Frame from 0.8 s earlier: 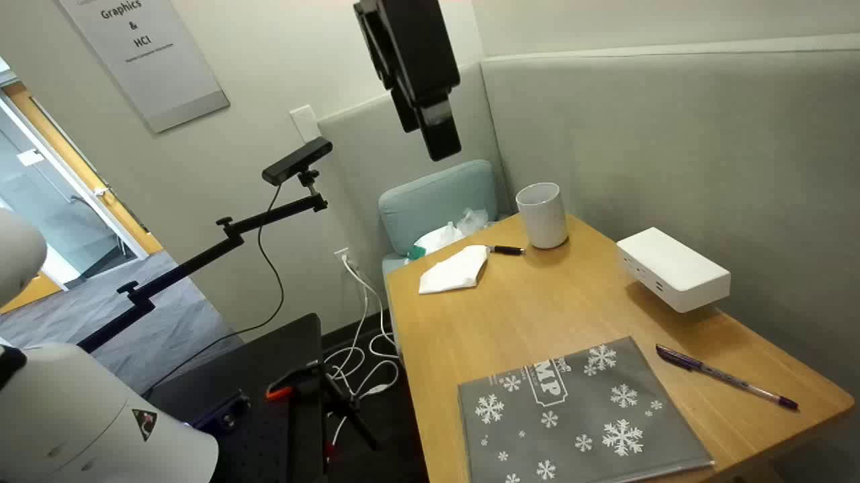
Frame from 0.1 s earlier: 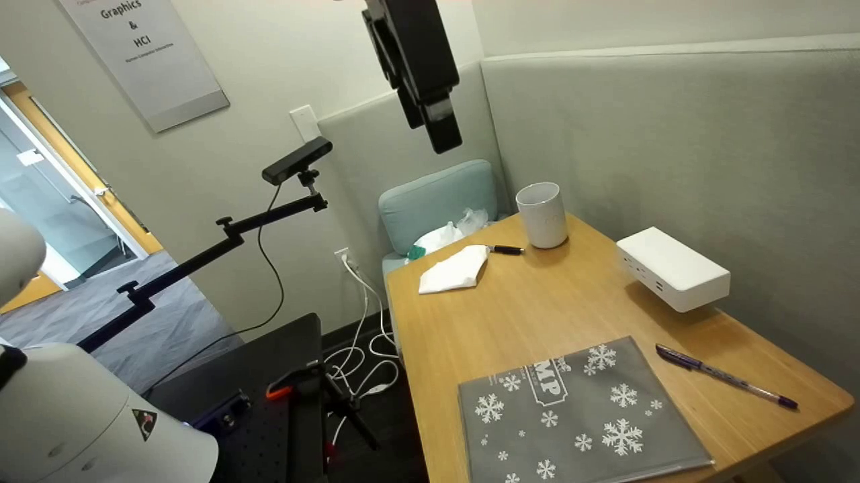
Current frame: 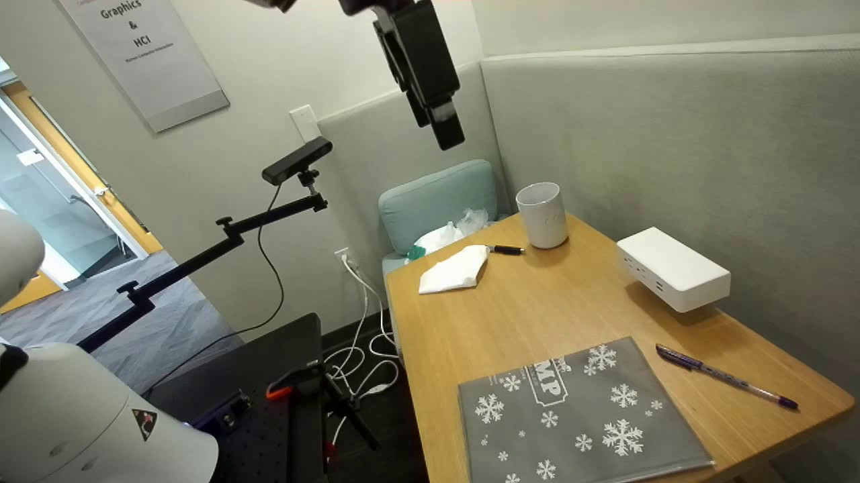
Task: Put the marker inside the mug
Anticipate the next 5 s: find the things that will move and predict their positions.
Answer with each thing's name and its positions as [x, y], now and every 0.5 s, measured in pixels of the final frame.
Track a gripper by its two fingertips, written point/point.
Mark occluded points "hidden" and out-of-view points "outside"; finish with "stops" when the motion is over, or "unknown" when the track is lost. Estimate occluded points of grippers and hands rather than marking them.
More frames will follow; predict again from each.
gripper: [456, 142]/[431, 123] [442, 165]/[430, 144] [435, 184]/[428, 161] [443, 198]/[438, 173] [465, 221]/[464, 193] [483, 240]/[486, 212] [496, 250]/[500, 222] [498, 254]/[503, 227] [500, 254]/[505, 232] [505, 248]/[506, 240] [506, 246]/[506, 242]

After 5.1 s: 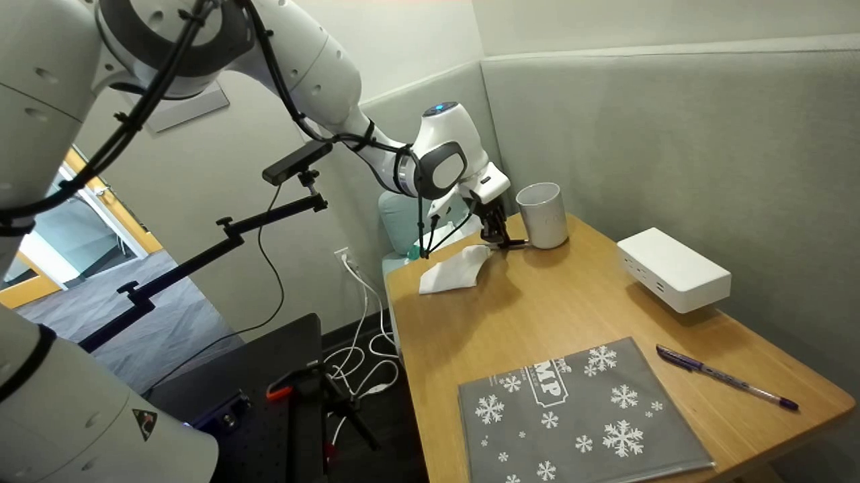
black and grey marker: [500, 244] [487, 220] [484, 195] [496, 175] [510, 168] [525, 162] [542, 152] [552, 155] [549, 169] [542, 185] [542, 213]
gripper: [505, 245]/[506, 241] [493, 224]/[494, 219] [487, 195]/[487, 191] [502, 173]/[502, 169] [513, 165]/[512, 161] [527, 159]/[526, 156] [543, 149]/[542, 146] [554, 148]/[552, 145] [550, 164]/[547, 161] [544, 182]/[541, 180] [540, 190]/[533, 181]

